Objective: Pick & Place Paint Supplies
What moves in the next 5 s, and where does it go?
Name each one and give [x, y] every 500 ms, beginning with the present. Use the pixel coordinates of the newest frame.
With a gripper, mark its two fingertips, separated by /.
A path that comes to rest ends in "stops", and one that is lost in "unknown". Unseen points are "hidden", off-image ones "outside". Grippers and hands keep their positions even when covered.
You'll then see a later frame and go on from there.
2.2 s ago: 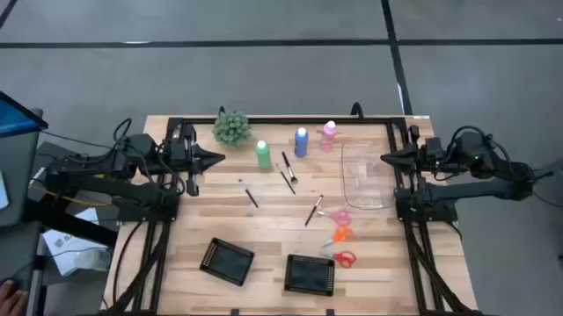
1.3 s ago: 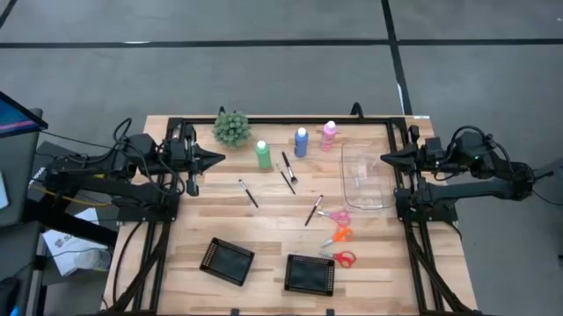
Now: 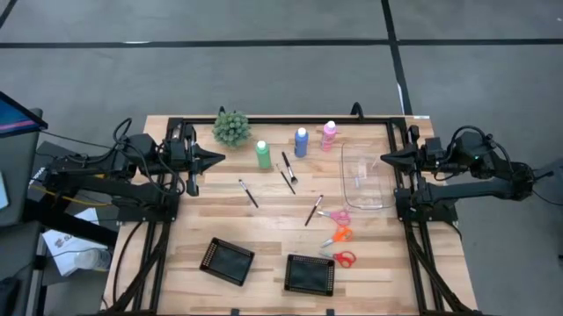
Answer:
robot's left gripper: [226, 156]/[226, 156] [225, 152]/[225, 152] [226, 151]/[226, 151] [228, 151]/[228, 151] [245, 159]/[245, 159] [258, 156]/[262, 168] [256, 161]/[261, 175] [249, 164]/[253, 178] [248, 157]/[253, 170] [247, 151]/[252, 166] [247, 151]/[252, 166]
robot's right gripper: [379, 158]/[379, 158] [379, 158]/[379, 158] [379, 158]/[379, 158] [380, 157]/[380, 157] [370, 158]/[370, 158] [344, 163]/[348, 153] [323, 171]/[326, 158] [296, 154]/[300, 142] [279, 153]/[282, 142] [267, 152]/[270, 139] [261, 154]/[265, 142]

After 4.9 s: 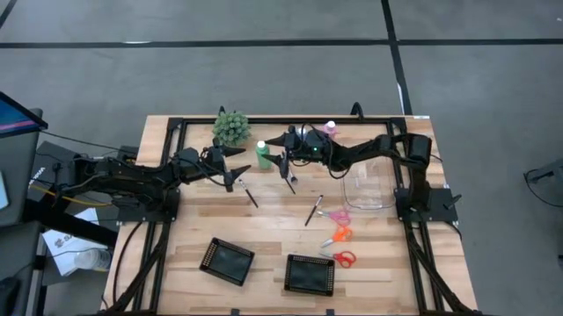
green paint bottle: [263, 155] [264, 154] [264, 154] [264, 154] [264, 154] [264, 154] [264, 154] [263, 155] [262, 156] [260, 164] [270, 176]
robot's right gripper: [262, 154]/[265, 142] [262, 151]/[266, 140] [261, 150]/[265, 139] [260, 148]/[265, 137] [260, 148]/[264, 137] [260, 148]/[264, 137] [259, 149]/[262, 139] [259, 150]/[262, 141] [260, 147]/[261, 143] [254, 159]/[255, 154] [268, 170]/[269, 165]

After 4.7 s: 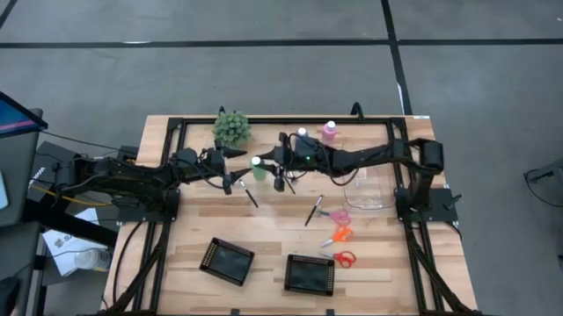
green paint bottle: [259, 169] [277, 182] [302, 183] [331, 166] [348, 153] [352, 152] [349, 154] stops
robot's right gripper: [256, 163]/[256, 158] [279, 174]/[280, 169] [308, 185]/[309, 180] [337, 161]/[340, 157] [356, 143]/[361, 140] [349, 143]/[353, 141] [348, 145]/[353, 144] [350, 146]/[356, 144] [347, 150]/[356, 147] [350, 146]/[363, 140] [338, 133]/[349, 125]

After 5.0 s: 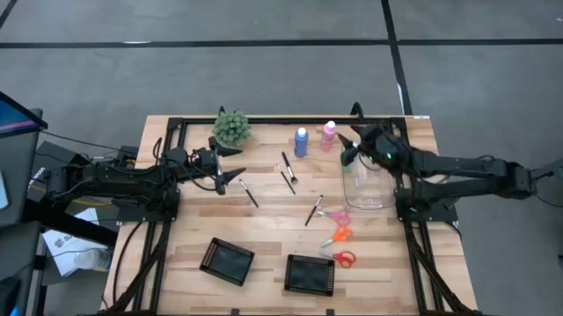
robot's right gripper: [338, 133]/[349, 125] [331, 126]/[340, 117] [326, 124]/[334, 114] [328, 127]/[336, 117] [326, 130]/[333, 121] [328, 129]/[332, 124] [329, 128]/[331, 124] [329, 129]/[331, 127] [325, 132]/[332, 121] [322, 130]/[328, 119] [322, 130]/[326, 123]

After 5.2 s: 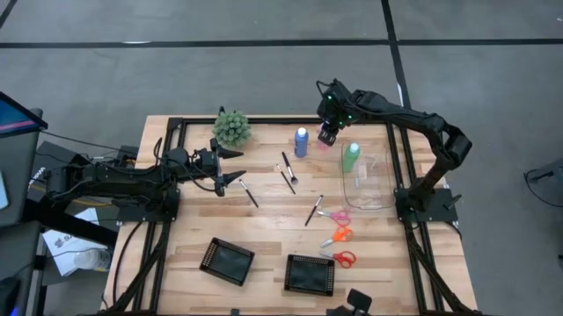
pink paint bottle: [325, 135] [325, 135] [327, 139] [323, 142] [325, 168] [336, 182] [344, 181] [337, 181] [311, 186] [293, 194] [275, 202]
robot's right gripper: [322, 129]/[325, 124] [323, 130]/[326, 126] [325, 130]/[328, 125] [320, 131]/[323, 125] [324, 164]/[325, 157] [329, 177]/[331, 170] [340, 171]/[343, 165] [331, 172]/[334, 165] [309, 185]/[310, 178] [283, 197]/[284, 190] [280, 204]/[281, 197]

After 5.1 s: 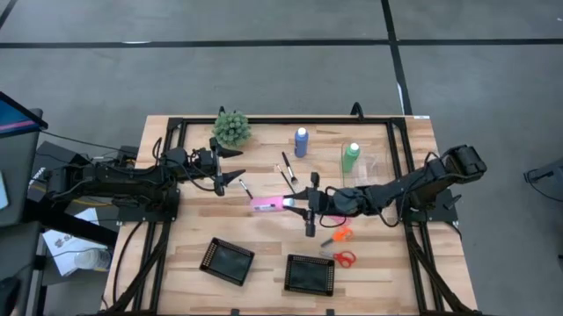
pink paint bottle: [271, 204] [300, 192] [330, 181] [359, 169] [358, 179] [353, 187] [349, 193] stops
robot's right gripper: [283, 204]/[284, 197] [318, 193]/[320, 187] [348, 176]/[350, 170] [363, 165]/[366, 160] [357, 174]/[361, 169] [350, 184]/[354, 179] [347, 191]/[350, 186] [346, 193]/[351, 185] [344, 192]/[350, 182] [334, 175]/[342, 163] [314, 147]/[323, 134]

